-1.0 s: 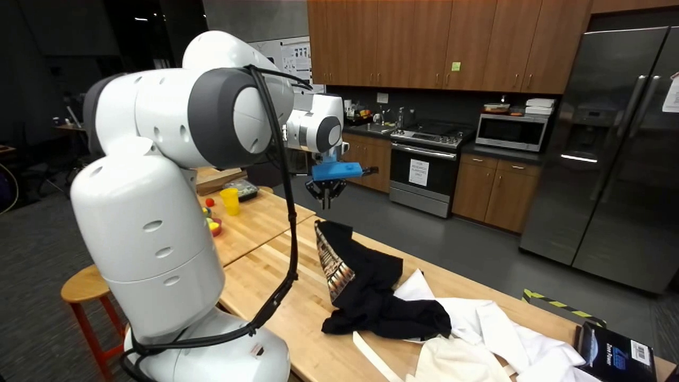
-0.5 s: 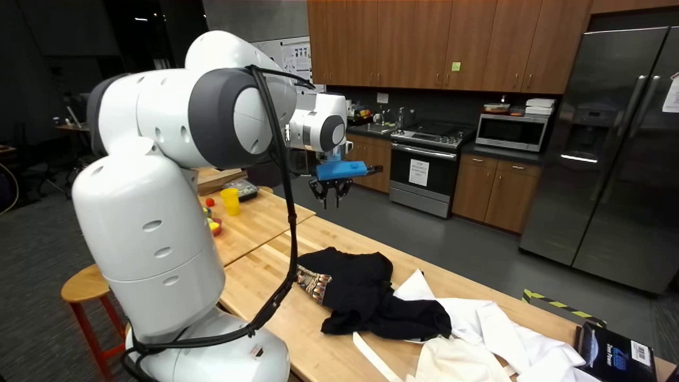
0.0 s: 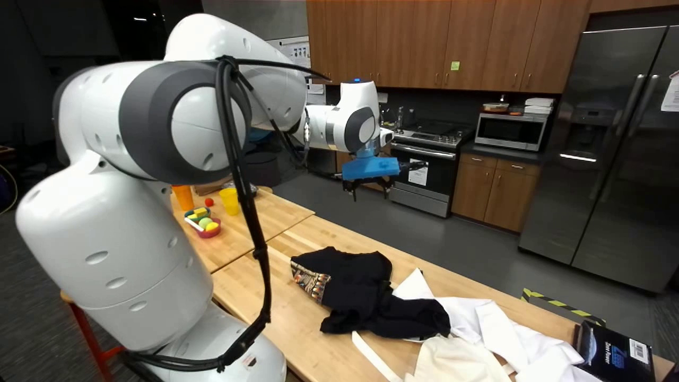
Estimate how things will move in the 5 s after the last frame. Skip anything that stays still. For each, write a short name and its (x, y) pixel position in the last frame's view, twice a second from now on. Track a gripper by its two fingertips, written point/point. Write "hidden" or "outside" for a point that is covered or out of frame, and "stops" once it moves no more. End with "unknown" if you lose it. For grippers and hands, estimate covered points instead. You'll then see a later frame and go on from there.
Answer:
gripper: (384, 199)/(357, 202) (376, 243)/(350, 236) (383, 266)/(355, 260) (381, 254)/(352, 254) (383, 259)/(354, 261) (408, 283)/(377, 285) (424, 292)/(392, 295) (436, 315)/(404, 310) (436, 314)/(407, 303) (425, 312)/(412, 306) (408, 304)/(408, 303)

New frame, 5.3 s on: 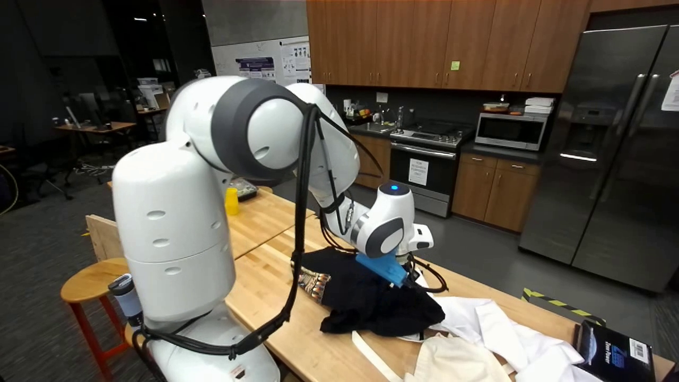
black garment with patterned panel: (366, 293) (364, 275) (349, 275) (332, 277) (318, 278) stops
gripper: (400, 287)/(399, 287) (390, 231)/(389, 231) (326, 199)/(326, 199) (291, 210)/(290, 210) (294, 216)/(287, 217) (302, 219)/(290, 221) (330, 244)/(306, 244) (329, 252)/(303, 254) (324, 266)/(307, 267) (307, 264)/(305, 264) (309, 272)/(309, 272)

